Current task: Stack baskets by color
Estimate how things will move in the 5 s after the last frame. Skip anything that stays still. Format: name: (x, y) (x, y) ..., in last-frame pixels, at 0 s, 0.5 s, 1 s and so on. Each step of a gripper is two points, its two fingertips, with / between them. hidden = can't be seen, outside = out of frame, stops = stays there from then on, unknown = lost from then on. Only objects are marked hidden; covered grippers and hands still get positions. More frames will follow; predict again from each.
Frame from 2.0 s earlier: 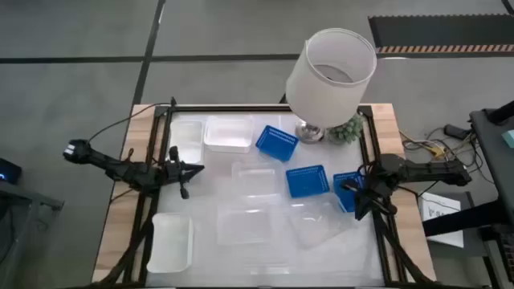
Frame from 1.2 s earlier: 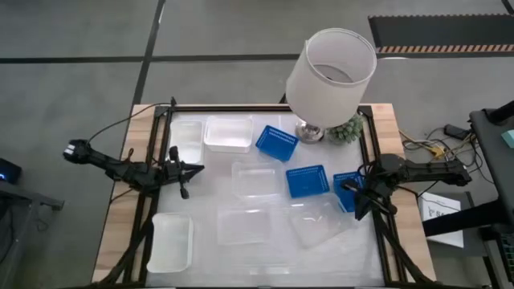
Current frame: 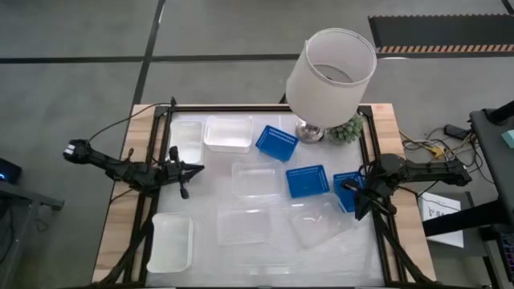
robot's left gripper: (205, 169)/(205, 169) (205, 168)/(205, 168) (200, 170)/(200, 170) (197, 168)/(197, 168) (205, 167)/(205, 167) (227, 163)/(227, 164) (232, 177)/(232, 177) (221, 196)/(221, 196) (216, 216)/(216, 216) (222, 195)/(222, 195) (224, 153)/(223, 161)
robot's right gripper: (356, 220)/(355, 220) (336, 196)/(336, 195) (316, 170)/(316, 169) (301, 171)/(301, 170) (294, 171)/(294, 170) (295, 169)/(295, 167) (300, 169)/(299, 168) (300, 170)/(300, 169) (300, 170)/(300, 169) (300, 170)/(300, 169) (303, 177)/(303, 176)

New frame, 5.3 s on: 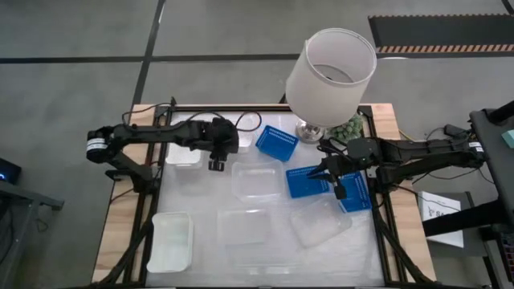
white plastic basket: (228, 134) (228, 134) (228, 134) (228, 132) (228, 126) (225, 142) (214, 174) (190, 220) (171, 248) (166, 251) (166, 251)
robot's left gripper: (229, 143)/(227, 152) (233, 143)/(232, 152) (231, 147)/(231, 152) (231, 148)/(231, 148) (235, 137)/(235, 137) (238, 146)/(238, 146) (244, 187)/(244, 187) (224, 221)/(225, 221) (195, 248)/(195, 248) (189, 246)/(189, 246) (187, 245)/(190, 246)

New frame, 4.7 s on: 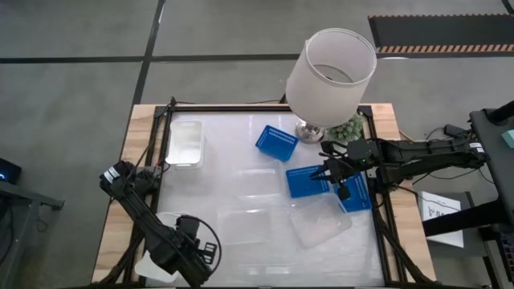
white plastic basket: (165, 251) (166, 250) (163, 249) (160, 247) (157, 242) (154, 238) (159, 238) (163, 238) (167, 238) stops
robot's left gripper: (189, 246)/(189, 246) (184, 243)/(191, 245) (184, 243)/(187, 244) (184, 244)/(184, 244) (183, 237)/(183, 237) (179, 232)/(179, 232) (179, 232)/(179, 232) (177, 233)/(185, 234) (176, 235)/(186, 238) (184, 258)/(190, 266) (167, 268)/(171, 278)

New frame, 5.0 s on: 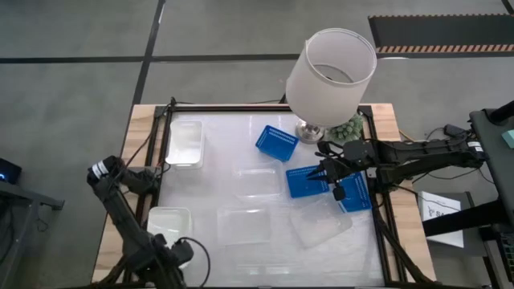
robot's left gripper: (167, 268)/(171, 278) (165, 267)/(167, 273) (166, 271)/(166, 271) (173, 266)/(173, 266) (172, 262)/(172, 262) (177, 254)/(179, 259) (207, 224)/(210, 229) (199, 240)/(199, 240) (182, 261)/(182, 262) (215, 237)/(215, 237) (222, 207)/(222, 207)

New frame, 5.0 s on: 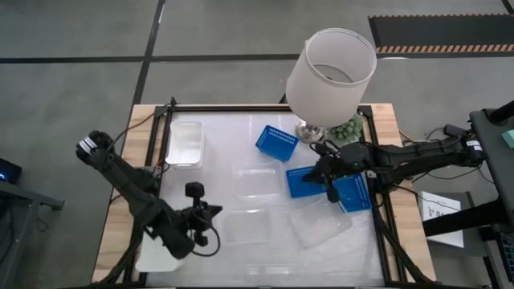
clear plastic container: (244, 226) (244, 226) (244, 226) (244, 226) (244, 226) (244, 226) (244, 226) (244, 227) (244, 227) (253, 189) (258, 171)
robot's left gripper: (222, 207)/(222, 207) (220, 178)/(221, 178) (205, 161)/(205, 161) (208, 164)/(208, 165) (206, 162)/(206, 162) (200, 156)/(200, 156) (202, 162)/(202, 162) (202, 162)/(202, 163) (204, 165)/(204, 165) stops
robot's right gripper: (301, 181)/(300, 180) (275, 197)/(275, 195) (260, 217)/(259, 216) (253, 234)/(252, 233) (250, 238)/(249, 237) (243, 245)/(242, 234) (238, 249)/(237, 240) (241, 237)/(241, 236) (239, 245)/(239, 245) (248, 205)/(248, 205) (251, 188)/(251, 188)

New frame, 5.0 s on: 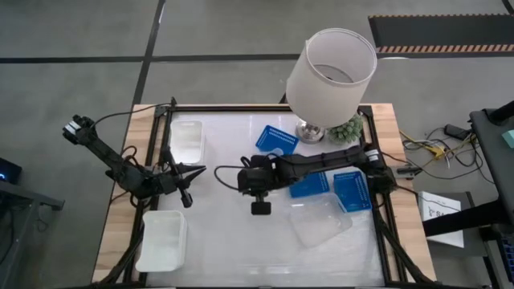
robot's left gripper: (206, 168)/(206, 168) (205, 168)/(206, 168) (205, 168)/(206, 168) (207, 169)/(207, 170) (218, 188)/(218, 188) (233, 201)/(233, 201) (239, 199)/(239, 199) (236, 196)/(236, 196) (236, 196)/(236, 196) (235, 193)/(235, 193) (234, 191)/(234, 191)
robot's right gripper: (251, 188)/(251, 188) (252, 192)/(252, 192) (251, 194)/(251, 190) (256, 196)/(256, 193) (271, 192)/(271, 192) (275, 190)/(275, 190) (278, 185)/(278, 185) (279, 187)/(279, 187) (295, 202)/(295, 202) (307, 205)/(308, 198) (305, 198)/(305, 189)

